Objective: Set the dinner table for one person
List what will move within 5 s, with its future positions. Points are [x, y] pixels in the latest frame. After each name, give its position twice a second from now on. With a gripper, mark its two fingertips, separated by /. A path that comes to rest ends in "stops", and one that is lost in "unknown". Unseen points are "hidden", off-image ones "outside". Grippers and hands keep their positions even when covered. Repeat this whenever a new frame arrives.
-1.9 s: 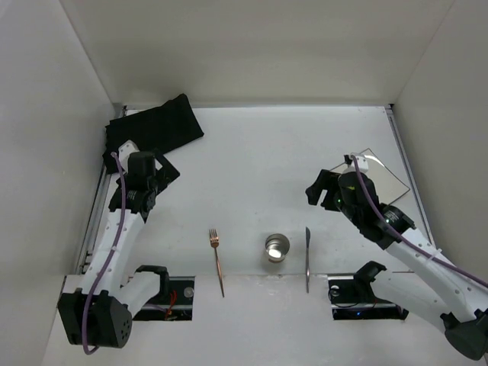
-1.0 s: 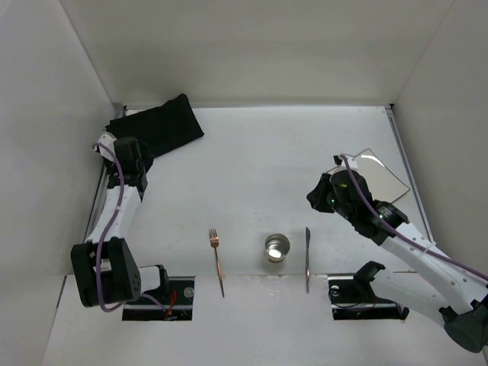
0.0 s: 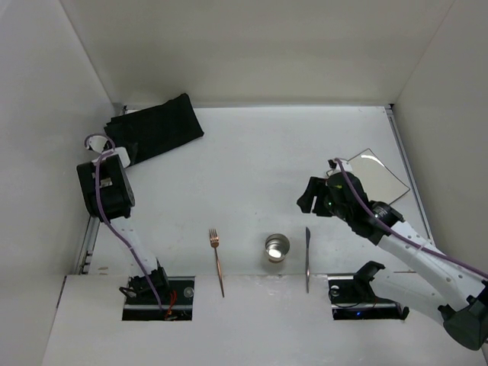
black cloth placemat: [153, 132] [181, 148] [185, 150] [185, 150] [187, 150] [188, 149] [220, 156] [232, 159] [237, 160] [243, 166] [252, 180]
robot's left gripper: [134, 154]/[134, 154] [213, 168]/[217, 163] [163, 155]/[168, 144] [143, 175]/[150, 163] [143, 165]/[146, 161] [156, 143]/[157, 142] [271, 163]/[274, 162] [211, 160]/[221, 152] [174, 195]/[182, 186] [186, 194]/[187, 193] [191, 211]/[192, 210]
robot's right gripper: [299, 200]/[315, 202] [298, 197]/[316, 199] [303, 197]/[310, 198] [297, 199]/[311, 200] [296, 199]/[311, 200] [295, 199]/[311, 201] [295, 187]/[312, 192] [292, 182]/[307, 190] [295, 184]/[301, 189] [308, 190]/[308, 191] [318, 205]/[319, 206]

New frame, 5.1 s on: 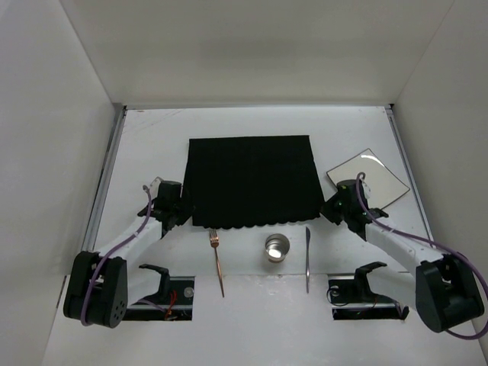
white square plate: [368, 182] [368, 182] [368, 182] [368, 182] [368, 182] [368, 180] [368, 177] [368, 176] [361, 165] [301, 154] [262, 155]
robot's left gripper: [191, 211]/[192, 210] [185, 215]/[192, 208] [204, 182]/[208, 179] [215, 187]/[220, 185] [219, 188]/[224, 185] [219, 186]/[224, 183] [219, 186]/[224, 184] [216, 185]/[221, 183] [214, 182]/[219, 180] [210, 176]/[215, 174] [198, 176]/[204, 174]
robot's right gripper: [319, 208]/[320, 209] [320, 201]/[332, 215] [375, 190]/[379, 205] [370, 212]/[372, 225] [368, 207]/[368, 220] [366, 200]/[366, 211] [368, 202]/[368, 204] [374, 197]/[374, 198] [372, 187]/[372, 187] [325, 169]/[325, 169] [289, 168]/[289, 169]

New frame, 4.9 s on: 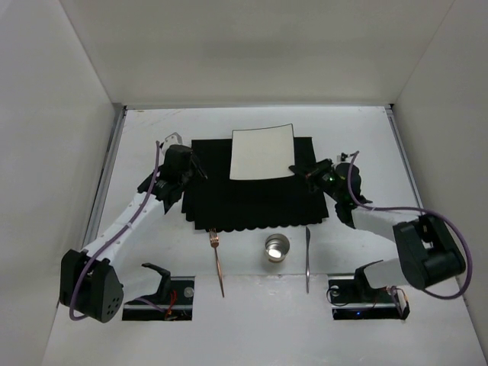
white square plate: [262, 153] [260, 164] [254, 169] [252, 173] stops
metal cup: [277, 248] [277, 248] [277, 248] [277, 248] [277, 248] [277, 248] [277, 248] [278, 243] [296, 167] [301, 145] [298, 146]
robot's left gripper: [200, 176]/[205, 173] [196, 177]/[201, 175] [195, 177]/[200, 174] [193, 180]/[198, 177] [194, 175]/[198, 173] [211, 177]/[213, 176] [211, 179]/[215, 177] [211, 180]/[215, 178] [209, 179]/[213, 177] [209, 186]/[213, 183] [207, 189]/[212, 187]
robot's right gripper: [291, 166]/[291, 166] [285, 175]/[285, 175] [280, 182]/[280, 182] [278, 181]/[282, 193] [289, 191]/[295, 197] [288, 231]/[297, 231] [286, 240]/[294, 239] [289, 238]/[289, 238] [306, 165]/[306, 165] [312, 142]/[312, 142] [306, 140]/[306, 140]

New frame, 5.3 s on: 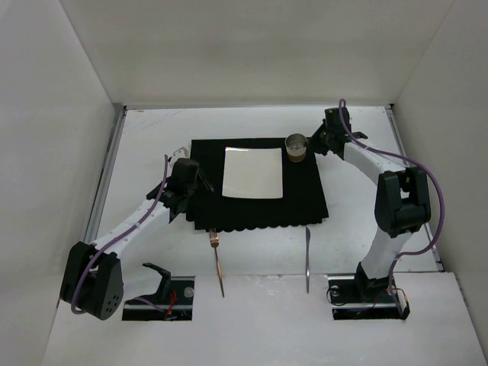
silver knife: [307, 259] [307, 259] [307, 259] [307, 259] [306, 259] [305, 253] [307, 223] [302, 195] [298, 190] stops
robot's left gripper: [207, 189]/[211, 187] [206, 188]/[210, 186] [205, 190]/[207, 189] [200, 203]/[202, 201] [192, 218]/[197, 216] [190, 226]/[198, 224] [200, 213]/[210, 210] [205, 214]/[214, 212] [205, 222]/[214, 220] [201, 235]/[211, 233] [208, 248]/[218, 247]
robot's right gripper: [306, 145]/[307, 145] [312, 139]/[325, 151] [298, 226]/[302, 227] [307, 259]/[317, 261] [303, 261]/[307, 262] [305, 263]/[305, 263] [312, 223]/[312, 223] [303, 193]/[303, 193] [300, 191]/[300, 191] [296, 193]/[302, 194] [295, 187]/[313, 189]

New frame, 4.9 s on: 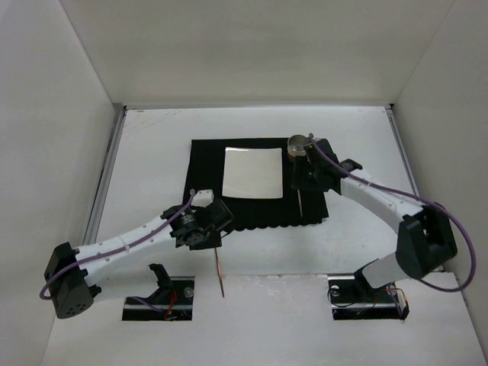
copper fork: [217, 262] [217, 262] [217, 262] [217, 262] [214, 232] [208, 194] [210, 190] [212, 191] [211, 197] stops
robot's left gripper: [205, 244]/[215, 243] [216, 261]/[226, 260] [218, 265]/[224, 264] [218, 266]/[220, 266] [215, 240]/[217, 239] [208, 197]/[210, 197] [210, 193]/[212, 193] [212, 194]/[214, 194] [208, 200]/[216, 200] [193, 182]/[221, 177] [151, 192]/[174, 174]
robot's right gripper: [294, 186]/[311, 187] [298, 199]/[315, 201] [298, 207]/[313, 208] [298, 207]/[313, 208] [296, 207]/[311, 209] [293, 208]/[307, 209] [294, 209]/[309, 211] [295, 209]/[310, 211] [293, 210]/[312, 212] [294, 207]/[313, 210] [321, 190]/[325, 192]

